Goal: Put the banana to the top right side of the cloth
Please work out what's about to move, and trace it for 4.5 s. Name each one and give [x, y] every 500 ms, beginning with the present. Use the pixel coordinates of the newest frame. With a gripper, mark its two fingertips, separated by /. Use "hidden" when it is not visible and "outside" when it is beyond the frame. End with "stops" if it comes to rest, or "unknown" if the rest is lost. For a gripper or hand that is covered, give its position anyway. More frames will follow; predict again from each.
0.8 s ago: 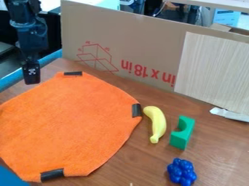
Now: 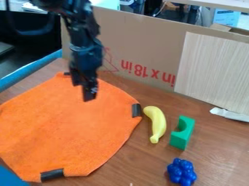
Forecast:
yellow toy banana: [158, 123] [158, 123] [158, 123] [158, 123] [157, 123] [155, 122] [148, 100] [118, 82] [101, 97] [98, 112]
black robot gripper: [76, 85]/[90, 101] [102, 90]/[120, 102] [127, 94]/[150, 104] [140, 106]/[166, 114] [144, 118]/[168, 125] [146, 124]/[164, 130] [141, 104]/[158, 110] [111, 84]/[128, 91] [96, 98]/[111, 105] [94, 113]/[107, 120]

